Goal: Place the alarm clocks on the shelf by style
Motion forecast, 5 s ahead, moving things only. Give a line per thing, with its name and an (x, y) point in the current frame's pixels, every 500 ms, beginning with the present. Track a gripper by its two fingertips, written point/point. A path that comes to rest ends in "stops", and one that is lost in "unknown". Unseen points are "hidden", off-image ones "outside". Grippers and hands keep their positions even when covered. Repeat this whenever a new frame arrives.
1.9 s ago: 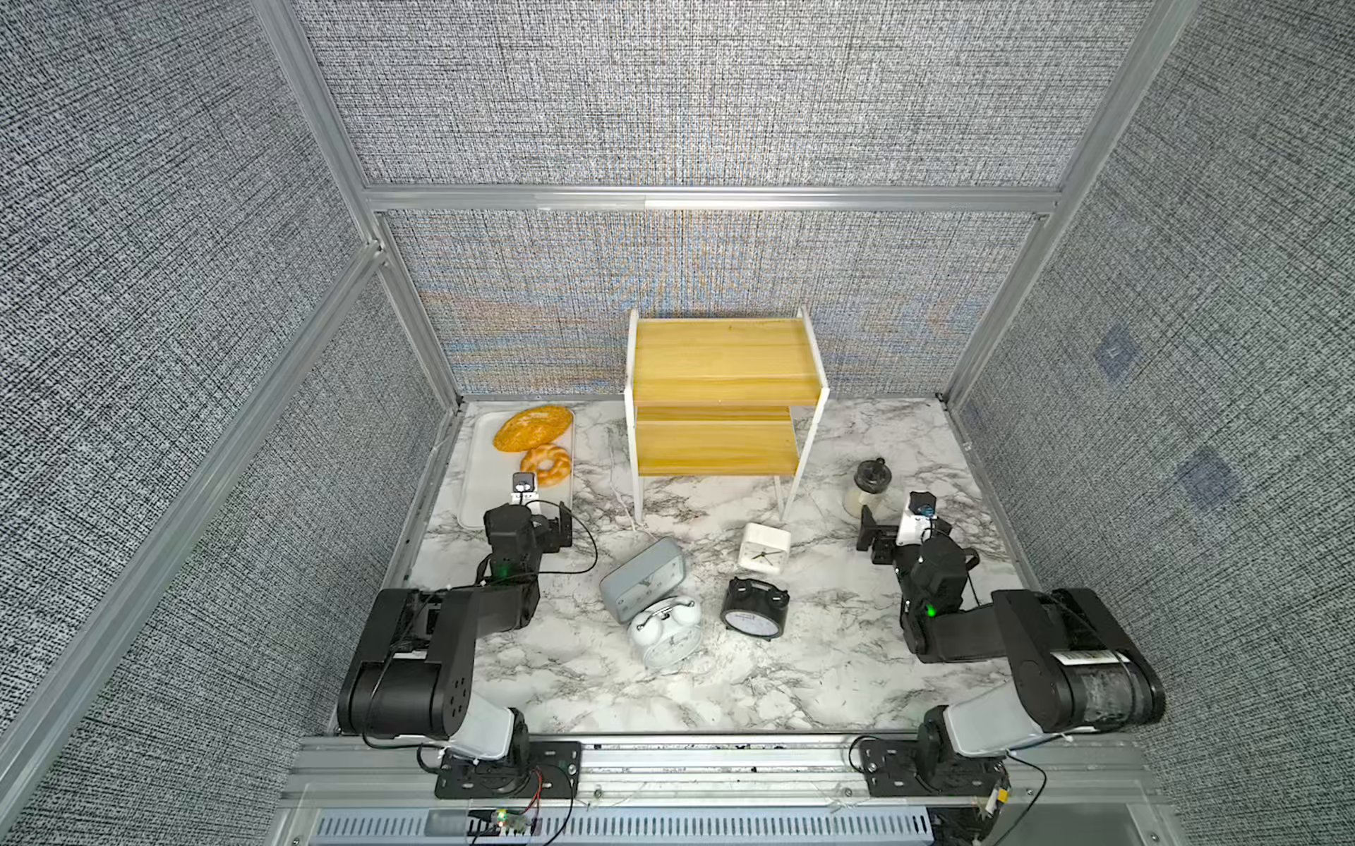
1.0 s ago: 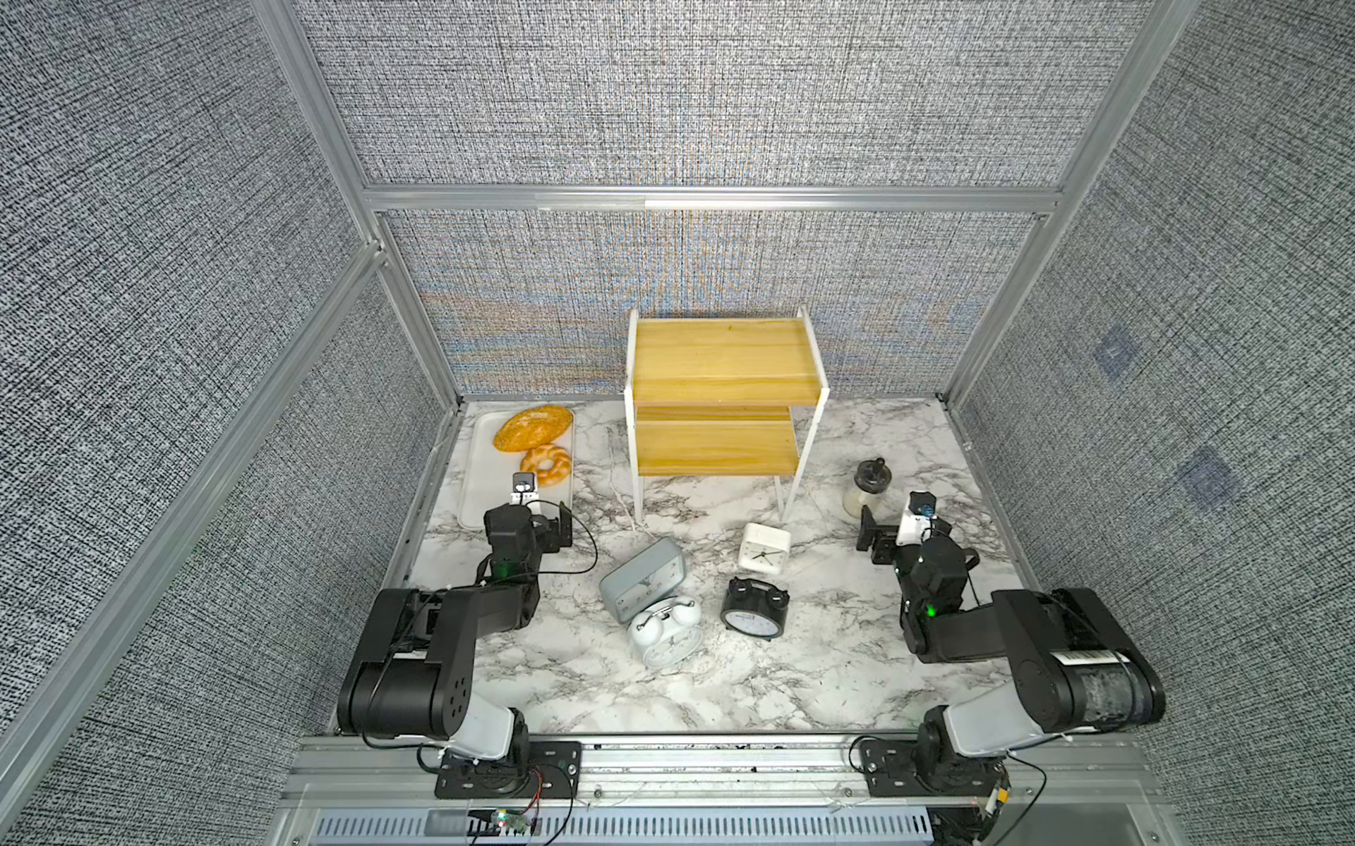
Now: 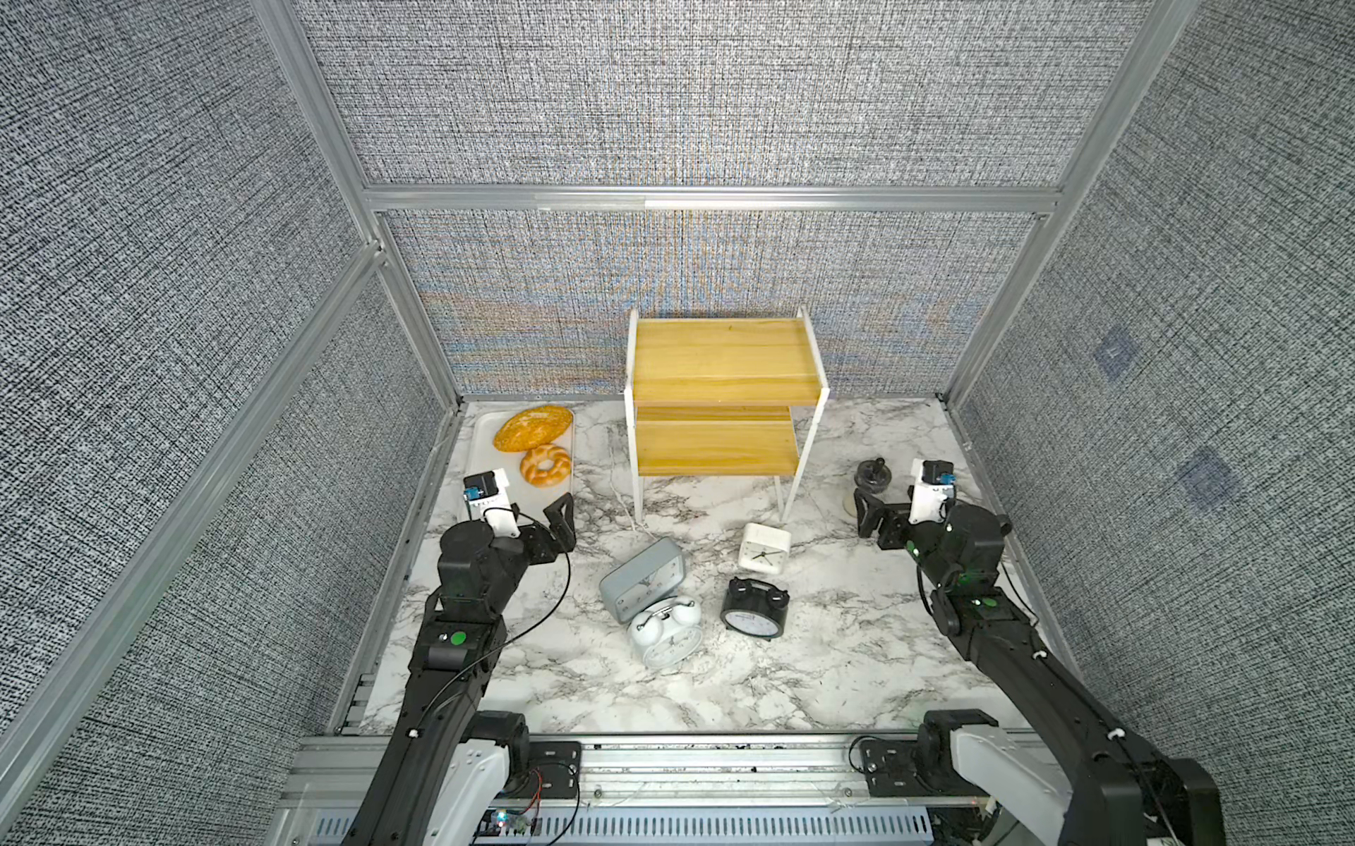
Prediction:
gray rectangular alarm clock: (644, 580) (644, 580) (644, 580) (644, 580) (644, 580) (644, 580) (644, 580) (644, 580) (640, 581) (637, 576) (637, 548)
robot's left gripper: (518, 507)/(570, 498) (614, 542)/(654, 550) (648, 583)/(681, 600) (639, 583)/(673, 602) (600, 571)/(646, 588) (595, 558)/(644, 580) (606, 556)/(651, 578) (617, 556)/(652, 573) (620, 562)/(644, 574) (621, 564)/(643, 575) (615, 528)/(638, 540)
robot's right gripper: (856, 491)/(907, 489) (829, 517)/(876, 509) (820, 523)/(865, 515) (803, 533)/(845, 519) (794, 537)/(836, 520) (792, 538)/(834, 520) (791, 539)/(833, 522) (791, 540)/(834, 523) (791, 541)/(834, 525) (789, 543)/(832, 526) (771, 532)/(809, 508)

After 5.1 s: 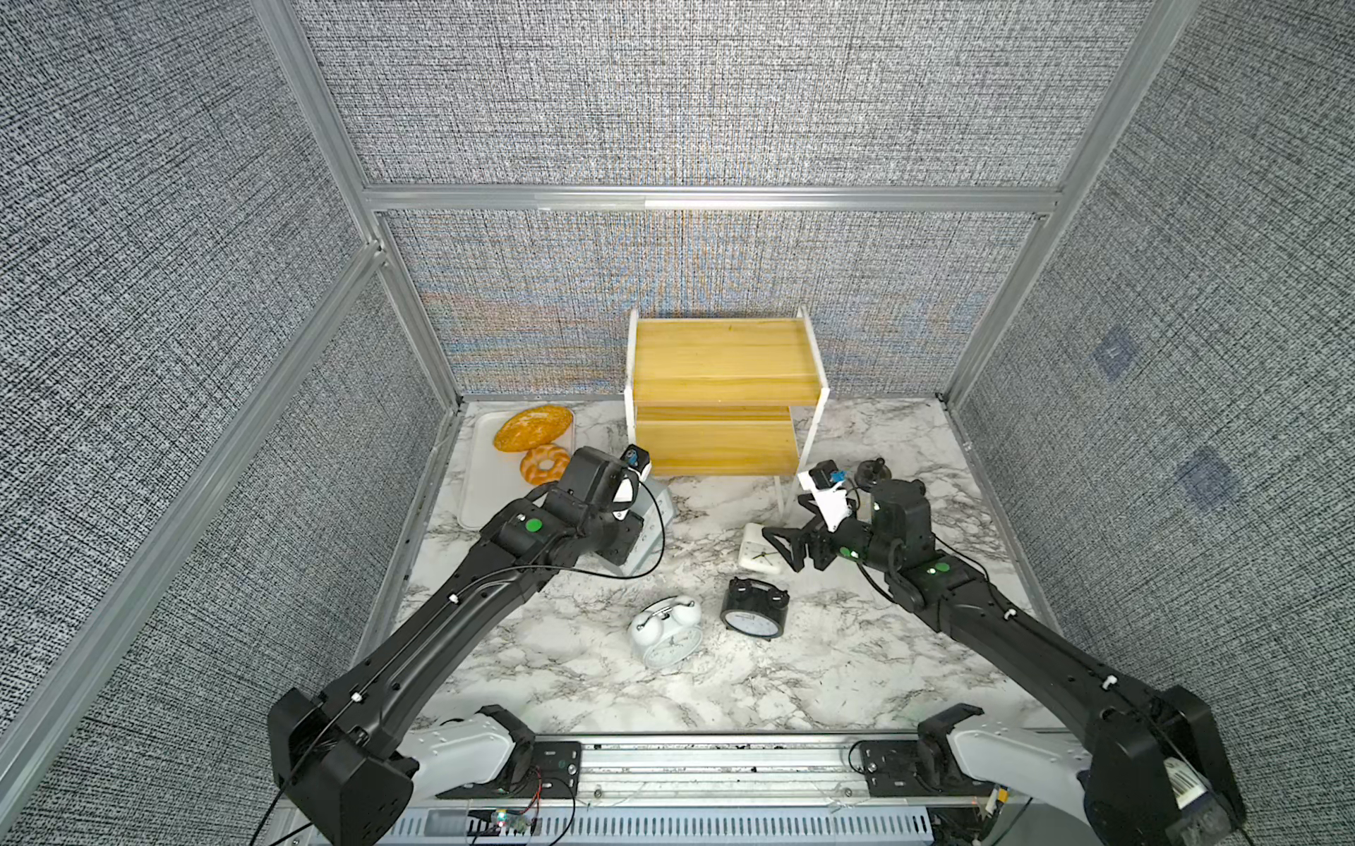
gray rectangular alarm clock: (637, 533) (669, 527) (694, 537) (694, 539) (694, 541) (710, 525) (728, 505) (742, 491) stops
robot's left gripper: (613, 514)/(636, 527) (642, 506)/(659, 529) (670, 509)/(680, 536) (674, 509)/(683, 536) (675, 513)/(684, 540) (673, 502)/(687, 541) (655, 468)/(689, 523) (663, 464)/(691, 519) (676, 473)/(693, 524) (681, 477)/(693, 522) (684, 488)/(690, 513)
robot's right gripper: (763, 531)/(798, 501) (747, 547)/(760, 495) (745, 552)/(744, 494) (739, 560)/(732, 512) (736, 548)/(733, 520) (738, 544)/(736, 519) (769, 511)/(770, 487) (786, 502)/(784, 476) stops

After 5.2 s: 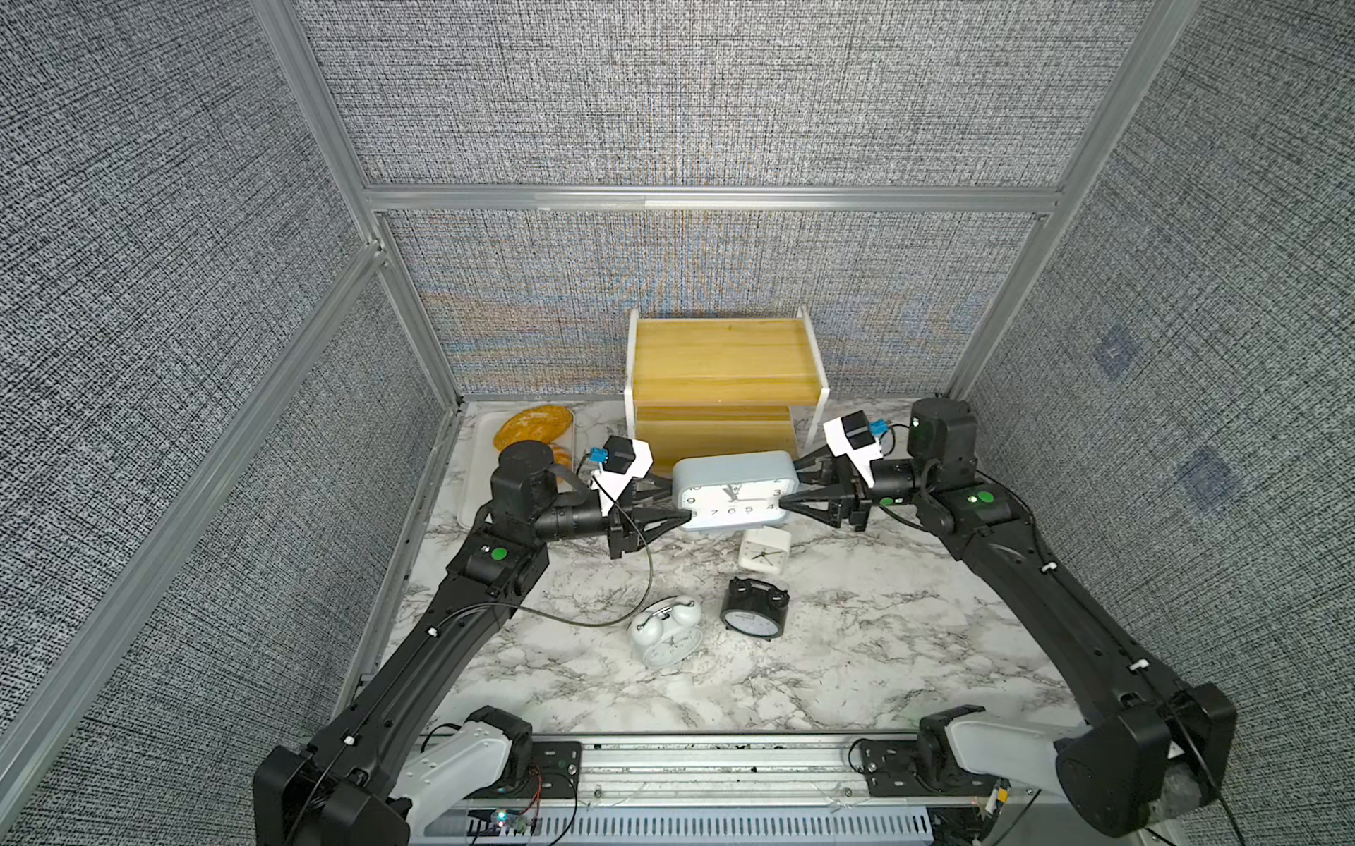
gray rectangular alarm clock: (735, 491) (710, 486) (669, 481) (630, 475) (600, 467) (572, 459) (568, 443) (577, 420) (606, 418) (631, 421) (653, 423)
robot's left gripper: (682, 489)/(689, 515) (660, 488)/(673, 513) (619, 491)/(639, 515) (587, 495)/(611, 514) (554, 497)/(582, 512) (538, 490)/(567, 499) (529, 472)/(557, 478) (543, 443)/(566, 450) (572, 432)/(591, 446) (595, 424)/(607, 440) (617, 418)/(626, 435)
robot's right gripper: (780, 500)/(777, 474) (778, 489)/(790, 447) (800, 466)/(832, 439) (804, 432)/(831, 418) (800, 424)/(823, 414) (805, 422)/(818, 417) (815, 424)/(824, 420) stops

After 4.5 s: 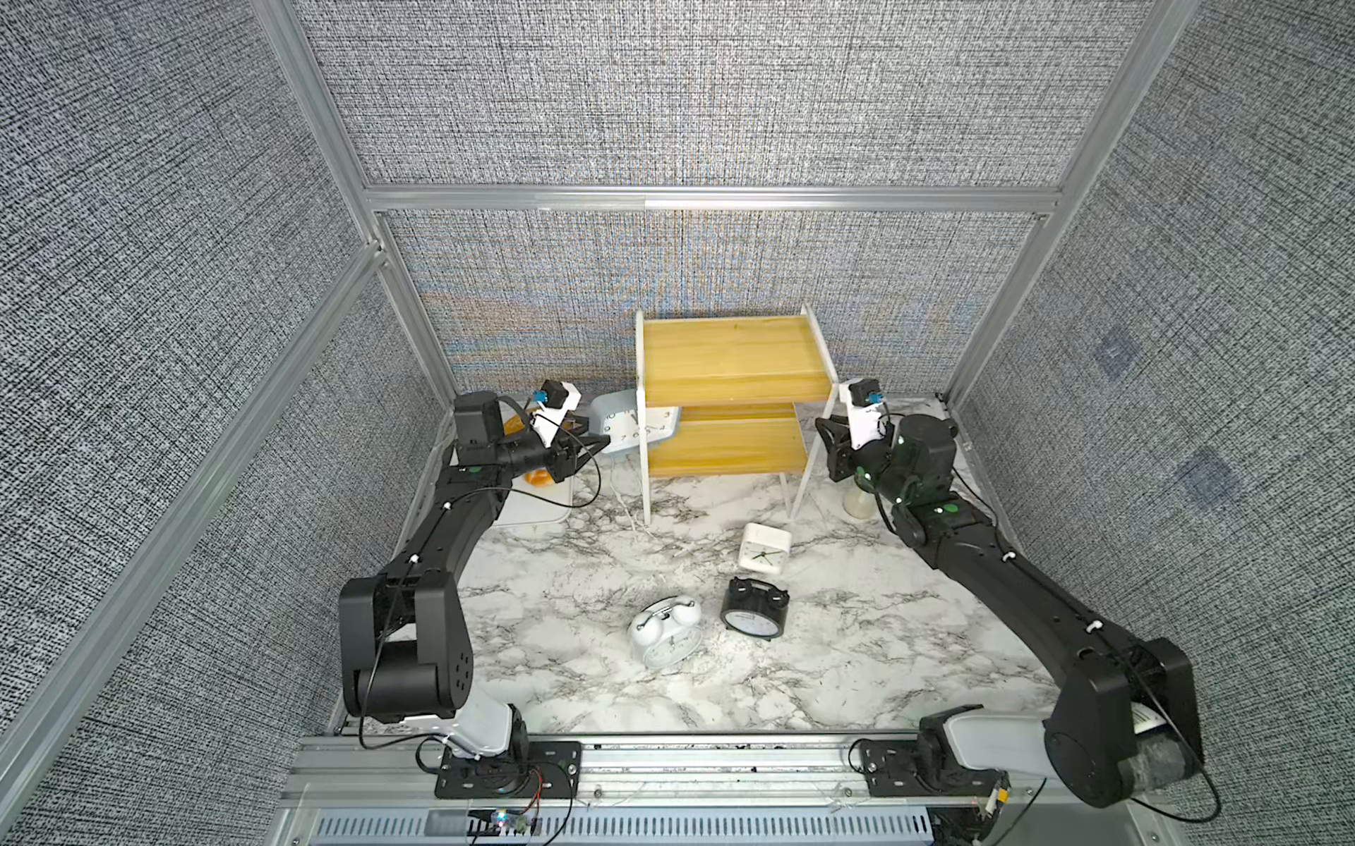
gray rectangular alarm clock: (633, 421) (654, 423) (672, 425) (679, 427) (683, 430) stops
robot's left gripper: (596, 423)/(608, 440) (619, 417)/(628, 434) (635, 419)/(643, 436) (641, 422)/(648, 438) (648, 424)/(652, 441) (650, 429)/(653, 446) (653, 427)/(657, 444) (656, 424)/(661, 440) (652, 414)/(660, 437) stops

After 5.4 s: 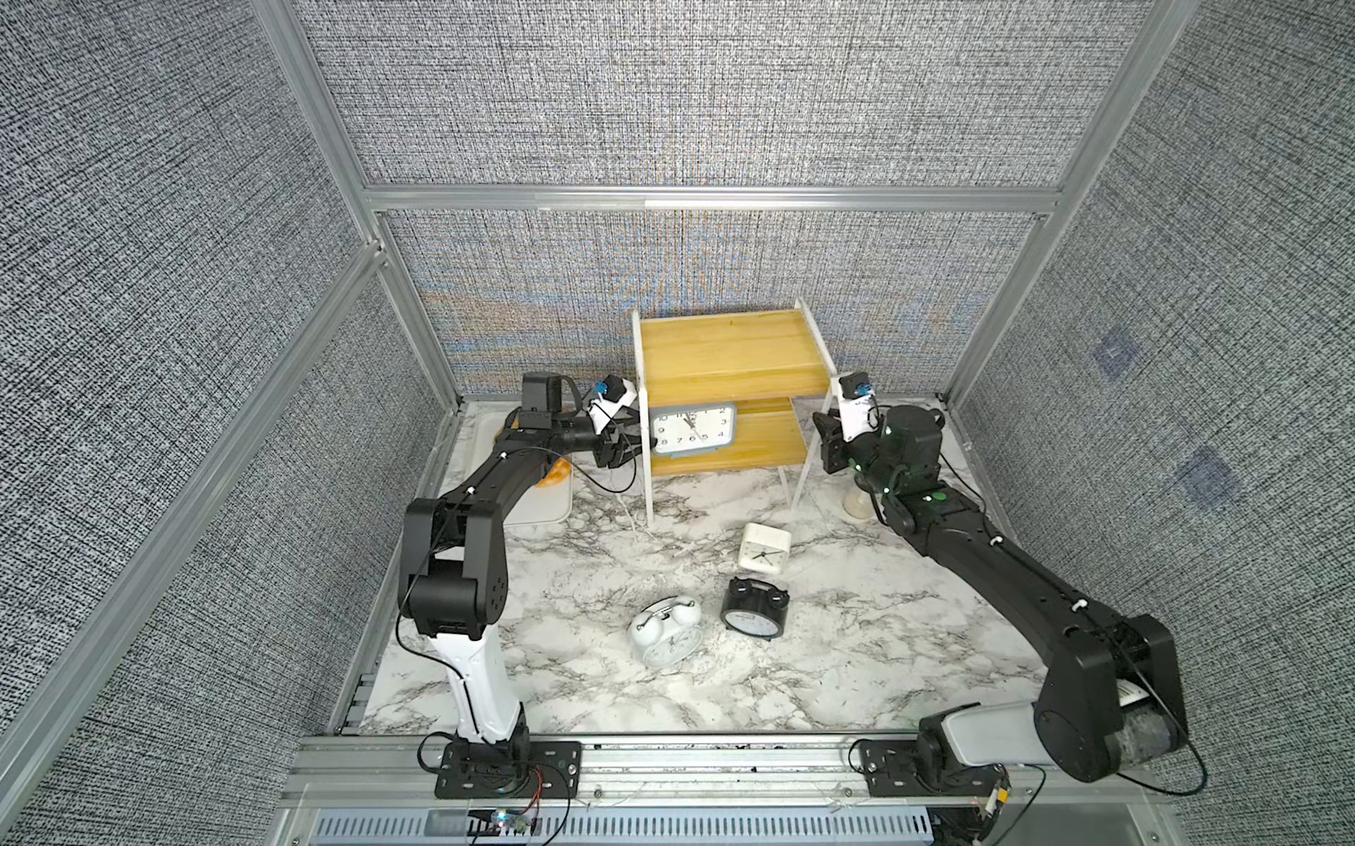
robot's left gripper: (646, 417)/(656, 442) (643, 414)/(655, 439) (637, 415)/(649, 442) (618, 423)/(633, 449) (583, 427)/(611, 444) (543, 438)/(583, 439) (508, 477)/(561, 470) (526, 489)/(577, 490) stops
robot's right gripper: (813, 416)/(823, 412) (813, 417)/(823, 413) (813, 418)/(823, 414) (810, 420)/(824, 415) (805, 432)/(835, 419) (813, 456)/(852, 440) (798, 506)/(830, 486) (778, 550)/(805, 528) (771, 549)/(797, 526) (766, 555)/(790, 533) (775, 547)/(787, 537)

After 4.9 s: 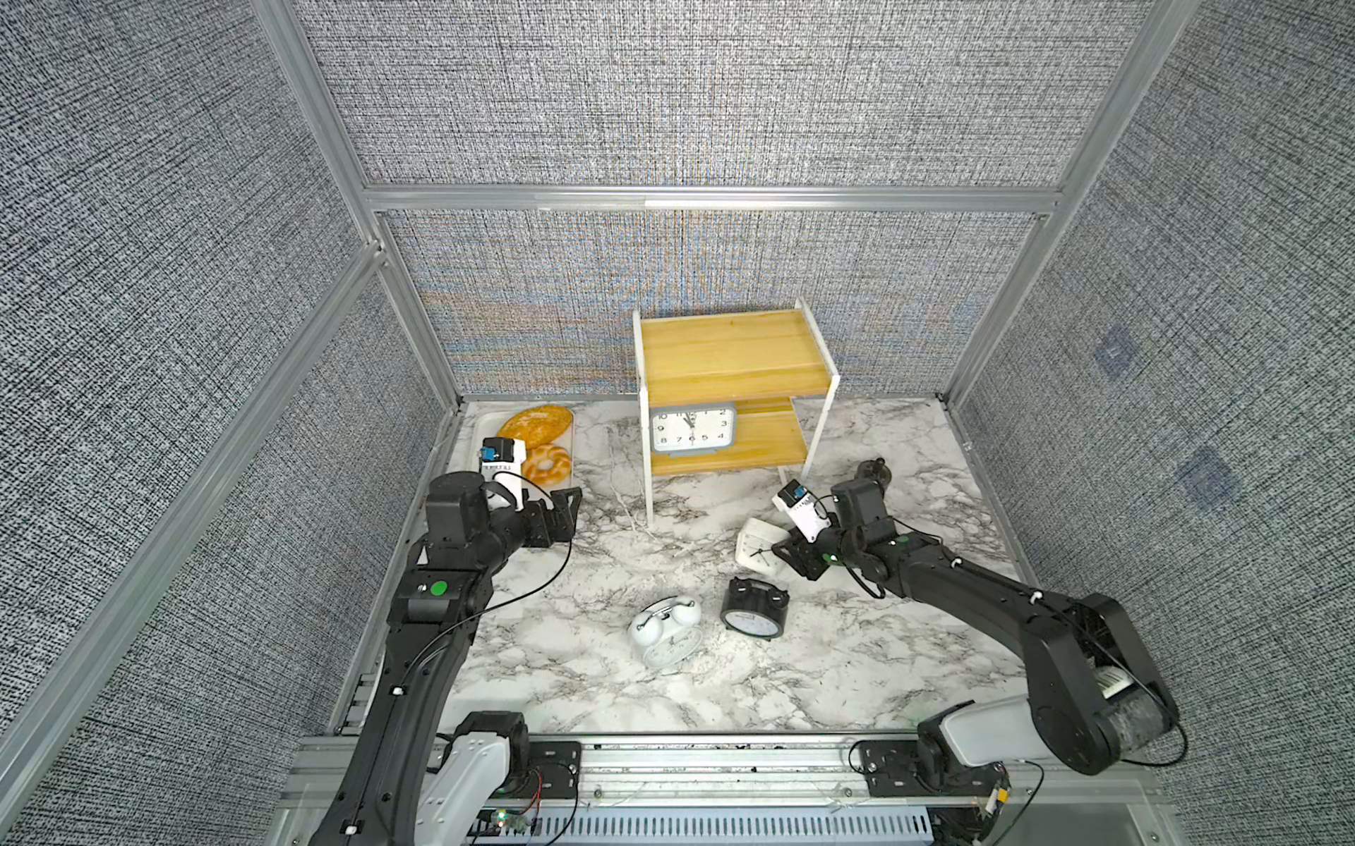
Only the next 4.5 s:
small white square alarm clock: (762, 546) (764, 541) (759, 520) (740, 511) (724, 522) (724, 523) (724, 524) (722, 520) (726, 486) (737, 484)
robot's left gripper: (528, 493)/(579, 493) (531, 494)/(582, 494) (580, 490)/(619, 504) (665, 467)/(688, 507) (694, 480)/(702, 529) (704, 492)/(709, 535) (706, 500)/(709, 520) (705, 494)/(709, 516) (700, 470)/(713, 488) (710, 474)/(728, 490)
robot's right gripper: (773, 550)/(788, 536) (778, 543)/(791, 531) (778, 525)/(791, 511) (759, 515)/(768, 496) (746, 522)/(751, 501) (743, 526)/(747, 505) (744, 525)/(749, 504) (744, 527)/(757, 491) (754, 515)/(785, 476) (737, 531)/(776, 492)

